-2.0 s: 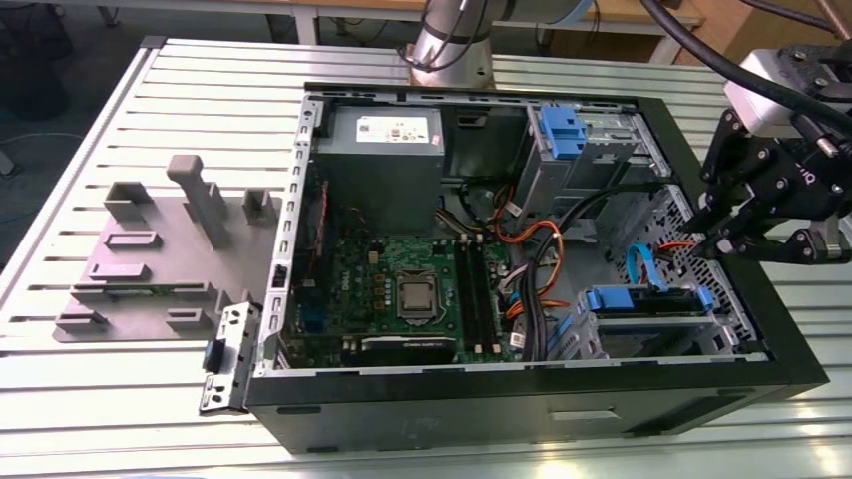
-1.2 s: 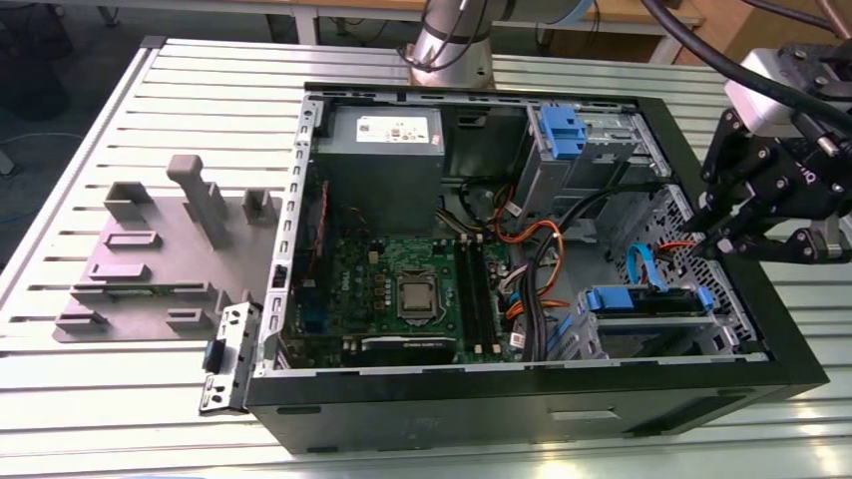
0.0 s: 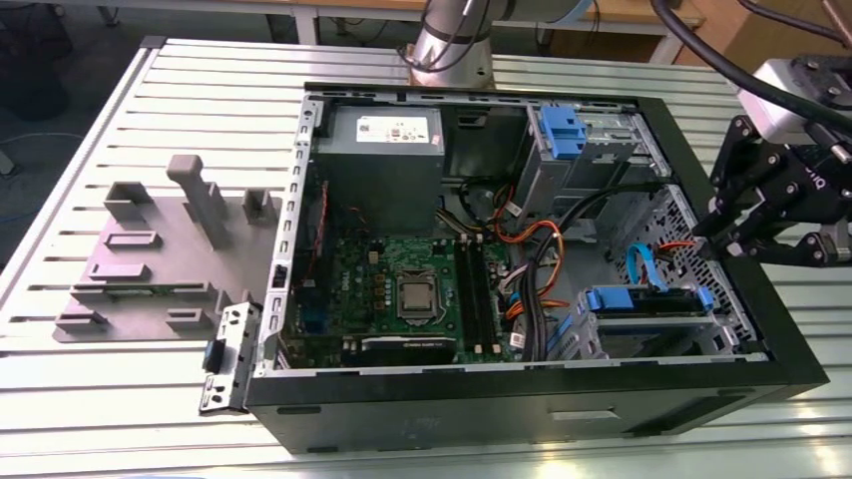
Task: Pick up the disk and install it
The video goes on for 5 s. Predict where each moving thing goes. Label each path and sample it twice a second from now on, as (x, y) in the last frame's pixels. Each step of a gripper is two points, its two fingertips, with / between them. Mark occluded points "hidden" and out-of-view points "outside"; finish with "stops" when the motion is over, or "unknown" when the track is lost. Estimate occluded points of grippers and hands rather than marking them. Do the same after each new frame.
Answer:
black two-finger gripper: (692, 232)/(702, 255) (691, 235)/(700, 258) (690, 237)/(699, 259) (690, 237)/(699, 259) (690, 237)/(699, 259) (690, 237)/(699, 259) (690, 239)/(698, 258) (691, 243)/(697, 256) (692, 246)/(696, 254) (686, 247)/(690, 255) (681, 250)/(685, 258)

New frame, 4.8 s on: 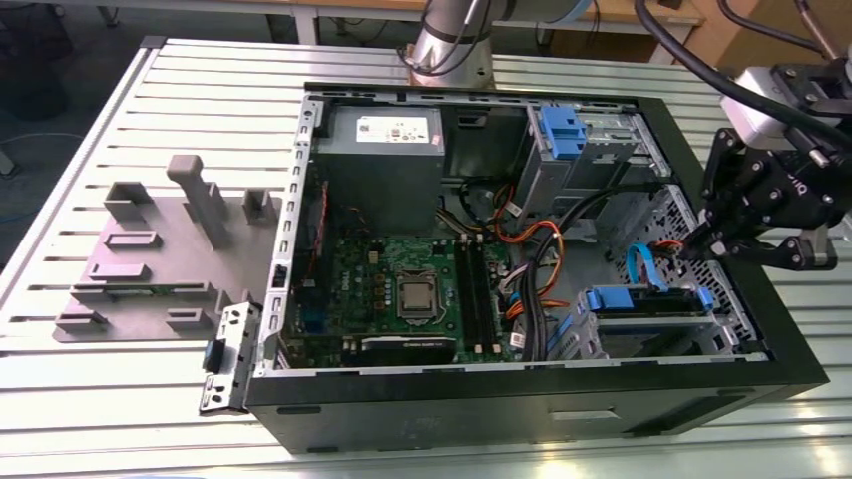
orange power cable with black connector: (667, 249) (668, 253) (669, 258) (667, 263) (665, 265) (663, 267) (662, 268) stops
black two-finger gripper: (680, 247)/(684, 255) (682, 253)/(686, 261) (682, 261)/(686, 269) (680, 267)/(684, 275) (678, 270)/(682, 278) (675, 272)/(679, 280) (673, 274)/(677, 282) (671, 276)/(675, 284) stops

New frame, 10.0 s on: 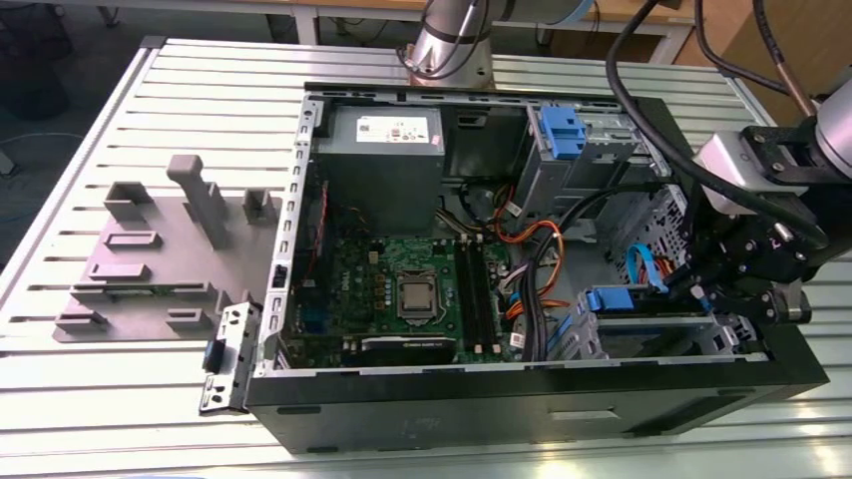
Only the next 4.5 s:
black two-finger gripper: (664, 283)/(668, 291) (668, 278)/(674, 292) (671, 273)/(679, 292) (669, 267)/(678, 289) (667, 265)/(676, 287) (666, 265)/(675, 287) (666, 264)/(676, 286) (670, 259)/(679, 282) stops

